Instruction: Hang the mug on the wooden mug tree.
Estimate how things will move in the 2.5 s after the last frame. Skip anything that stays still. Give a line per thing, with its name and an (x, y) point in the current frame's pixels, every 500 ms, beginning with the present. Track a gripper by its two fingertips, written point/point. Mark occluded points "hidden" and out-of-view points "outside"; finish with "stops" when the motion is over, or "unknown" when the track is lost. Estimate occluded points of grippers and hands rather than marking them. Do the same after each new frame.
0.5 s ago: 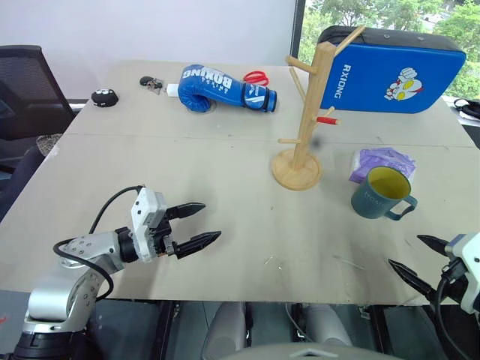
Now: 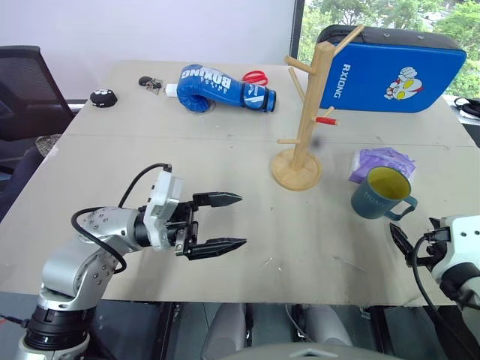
teal mug with yellow interior: (383, 193) (383, 193) (373, 181) (356, 160) (320, 149) (300, 148)
left gripper: (242, 198)/(247, 241) (246, 195)/(252, 239) (245, 186)/(253, 229) (239, 170)/(251, 211) (219, 168)/(235, 206) (204, 159)/(223, 195)
right gripper: (390, 223)/(429, 218) (389, 213)/(418, 211) (389, 187)/(403, 183) (387, 149)/(391, 146) (343, 131)/(348, 127) (317, 127)/(321, 124)

